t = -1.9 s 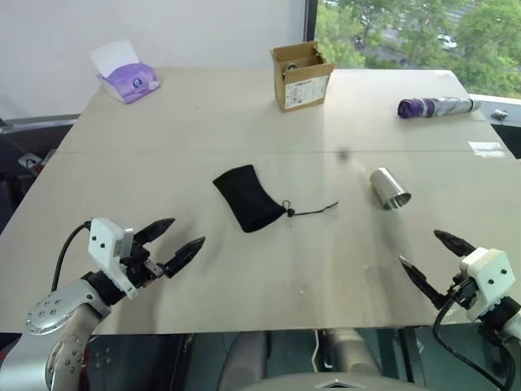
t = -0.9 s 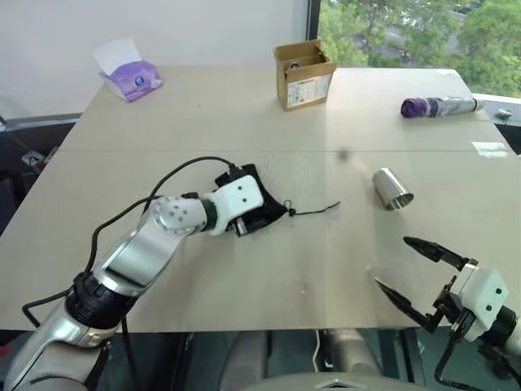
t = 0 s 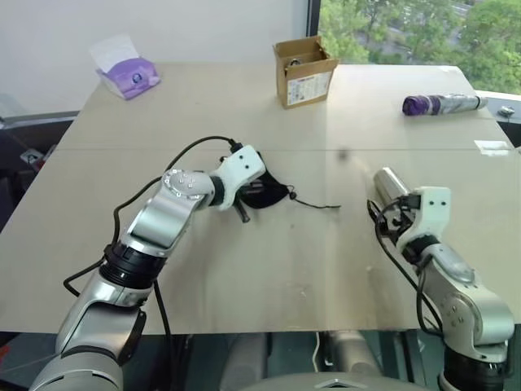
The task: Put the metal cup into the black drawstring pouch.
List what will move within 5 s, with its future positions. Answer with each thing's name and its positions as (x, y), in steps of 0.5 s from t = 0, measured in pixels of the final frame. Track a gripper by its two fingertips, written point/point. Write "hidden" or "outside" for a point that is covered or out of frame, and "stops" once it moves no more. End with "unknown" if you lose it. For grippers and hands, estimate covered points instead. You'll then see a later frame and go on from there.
black drawstring pouch: (256, 181) (260, 176) (269, 169) (262, 161) (258, 156) (255, 159) (250, 173) (246, 177) (239, 171) (232, 165) (231, 163)
metal cup: (392, 187) (391, 178) (308, 181) (289, 177) (278, 171) (275, 170) (273, 183) (267, 186) (257, 180) (247, 174) hidden
left gripper: (263, 184)/(266, 187) (267, 175)/(270, 178) (287, 165)/(289, 169) (287, 167)/(289, 172) (279, 170)/(281, 174) (271, 172)/(273, 175) (269, 174)/(270, 178) (268, 173)/(269, 177) (267, 166)/(270, 171) (266, 160)/(271, 165) (263, 160)/(266, 164)
right gripper: (368, 201)/(400, 198) (386, 191)/(394, 188) (304, 200)/(316, 190) (285, 193)/(296, 183) (274, 187)/(284, 176) (272, 185)/(281, 175) (270, 195)/(277, 186) (264, 197)/(270, 188) (254, 192)/(260, 182) (243, 187)/(250, 177) (241, 186)/(249, 176)

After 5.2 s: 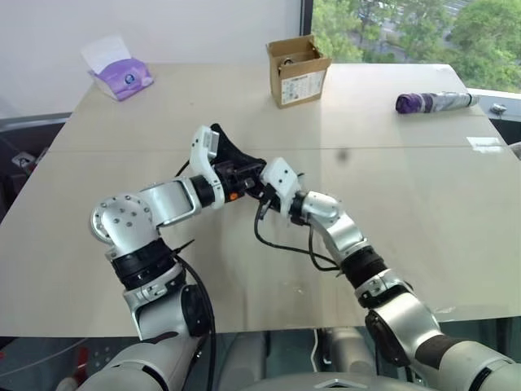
black drawstring pouch: (232, 160) (229, 175) (233, 180) (238, 178) (237, 178) (237, 178) (235, 173) (234, 160) (237, 169) (245, 181) (248, 183)
metal cup: hidden (245, 180) (250, 180) (252, 178) (252, 178) (252, 178) (252, 178) hidden (251, 178) (261, 186) (264, 188)
left gripper: (262, 162)/(265, 165) (256, 165)/(259, 168) (254, 162)/(257, 166) (258, 160)/(260, 163) (257, 160)/(260, 164) (258, 161)/(260, 164) (259, 162)/(261, 165) (257, 163)/(260, 166) (261, 166)/(264, 169) (268, 169)/(270, 173) (271, 170)/(272, 174)
right gripper: (243, 185)/(251, 175) (241, 204)/(255, 176) (253, 199)/(262, 176) (255, 193)/(265, 179) (255, 194)/(263, 185) (255, 192)/(264, 181) (251, 189)/(258, 180) (240, 186)/(247, 177) (248, 194)/(258, 181) (256, 203)/(267, 186) (256, 204)/(268, 186)

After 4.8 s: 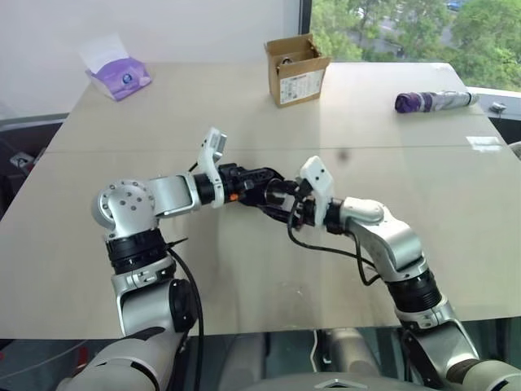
black drawstring pouch: (248, 187) (248, 177) (248, 166) (246, 162) (252, 187) (256, 189) (260, 191) (257, 191) (257, 191) (252, 166) (248, 139)
metal cup: (265, 190) (262, 184) (259, 179) (257, 175) (267, 188) (269, 191) (271, 193) (269, 194) (270, 193) hidden hidden
left gripper: (271, 170)/(273, 174) (270, 170)/(272, 173) (269, 169)/(271, 172) (266, 167)/(269, 170) (270, 167)/(273, 171) (275, 171)/(277, 175) (279, 174)/(281, 178) (276, 174)/(278, 178) (276, 174)/(278, 178) (276, 158)/(278, 163) (278, 143)/(280, 147)
right gripper: (257, 206)/(269, 187) (254, 201)/(265, 184) (252, 195)/(261, 182) (254, 189)/(262, 180) (283, 194)/(286, 189) (277, 197)/(281, 191) (271, 201)/(276, 194) (272, 195)/(276, 187) (273, 195)/(276, 188) (261, 184)/(266, 176) (252, 170)/(258, 163)

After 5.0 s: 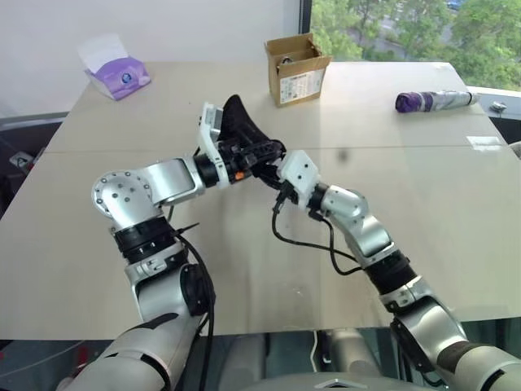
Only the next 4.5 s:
black drawstring pouch: (248, 139) (269, 166) (267, 186) (250, 193) (254, 189) (269, 195) (274, 199) (278, 199) (278, 199) (278, 195)
left gripper: (278, 143)/(280, 147) (285, 158)/(288, 162) (280, 168)/(283, 172) (265, 175)/(268, 179) (265, 169)/(269, 174) (276, 166)/(288, 175) (306, 159)/(319, 171) (318, 172)/(326, 180) (296, 176)/(307, 183) (254, 149)/(280, 160)
right gripper: (252, 170)/(258, 163) (269, 187)/(277, 176) (269, 203)/(278, 187) (278, 209)/(282, 187) (292, 199)/(302, 183) (317, 157)/(322, 148) (328, 139)/(331, 133) (359, 133)/(362, 127) (388, 161)/(399, 151) (383, 214)/(413, 191)

